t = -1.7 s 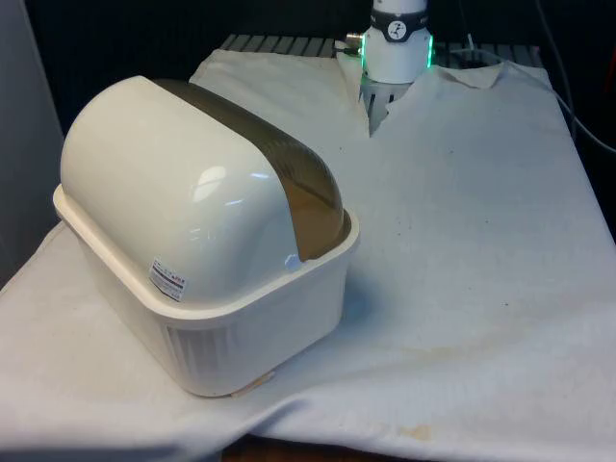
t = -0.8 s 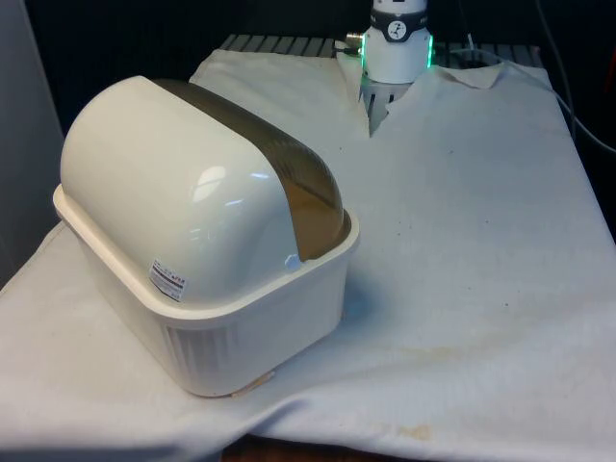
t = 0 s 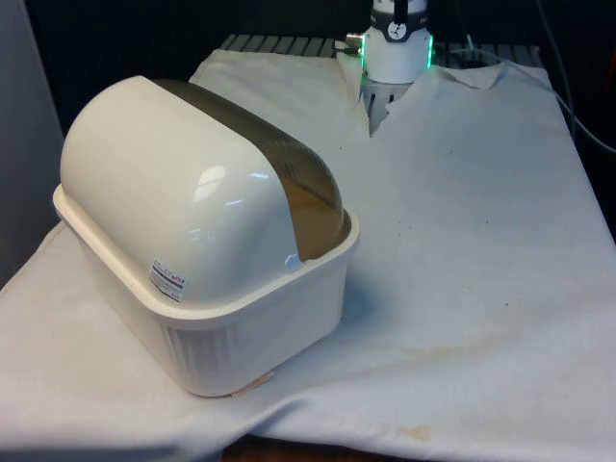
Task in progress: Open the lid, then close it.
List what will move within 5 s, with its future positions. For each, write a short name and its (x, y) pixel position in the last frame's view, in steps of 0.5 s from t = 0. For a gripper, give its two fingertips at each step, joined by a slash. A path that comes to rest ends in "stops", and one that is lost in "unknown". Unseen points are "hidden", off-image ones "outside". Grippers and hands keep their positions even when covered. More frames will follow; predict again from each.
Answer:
black robot gripper: (397, 22)/(403, 22) (394, 44)/(401, 44) (391, 65)/(398, 65) (386, 85)/(393, 85) (380, 105)/(388, 106) (376, 124)/(383, 125) (372, 141)/(380, 141) (368, 146)/(376, 147) (365, 147)/(372, 148) (362, 148)/(370, 149) (354, 151)/(362, 152)

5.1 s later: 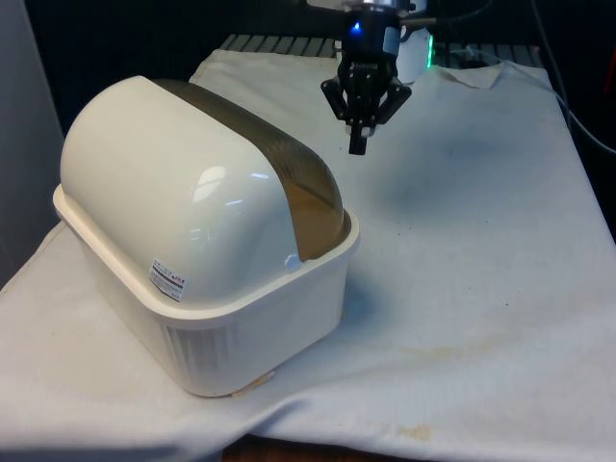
translucent brown lid: (258, 157) (258, 157) (258, 157) (258, 157) (258, 157) (258, 157) (258, 157) (257, 157) (252, 155) (245, 153) (237, 152)
black robot gripper: (352, 152)/(360, 153) (341, 154)/(349, 155) (330, 156)/(338, 157) (323, 157)/(330, 158) (310, 158)/(317, 160) (295, 157)/(302, 159) (290, 155)/(297, 157) (287, 158)/(294, 160) (277, 144)/(284, 146) (265, 126)/(272, 128) (249, 110)/(256, 113)

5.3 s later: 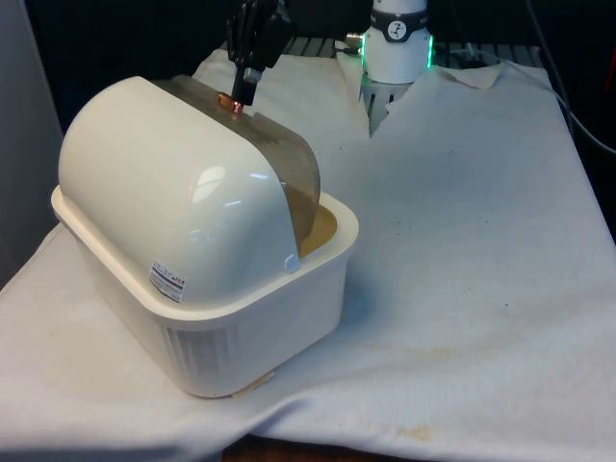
translucent brown lid: (231, 151) (222, 152) (216, 153) stops
black robot gripper: (238, 101)/(244, 104) (222, 105)/(229, 108) (211, 91)/(218, 94) (196, 75)/(203, 78) (181, 58)/(188, 62) (173, 56)/(180, 59) (174, 70)/(181, 73) (175, 87)/(181, 90) (172, 93)/(178, 96) (173, 100)/(180, 102) (185, 102)/(192, 105)

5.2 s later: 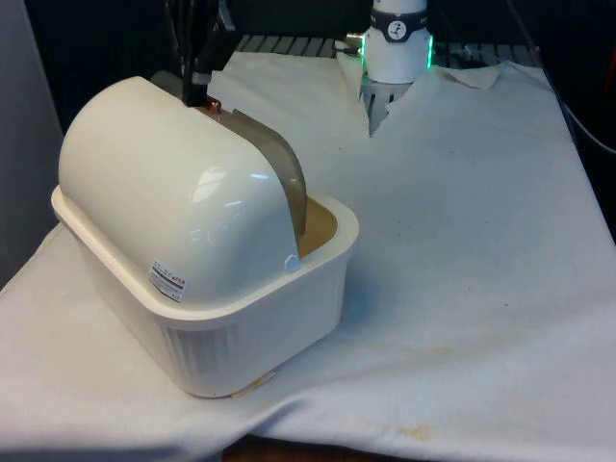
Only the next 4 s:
translucent brown lid: (218, 153) (230, 153) (241, 154) (252, 156) (258, 157) stops
black robot gripper: (191, 103)/(197, 106) (216, 107)/(223, 109) (250, 114)/(256, 117) (283, 122)/(290, 124) (318, 123)/(324, 125) (353, 116)/(360, 117) (380, 109)/(387, 111) (393, 108)/(400, 110) (397, 111)/(403, 113)

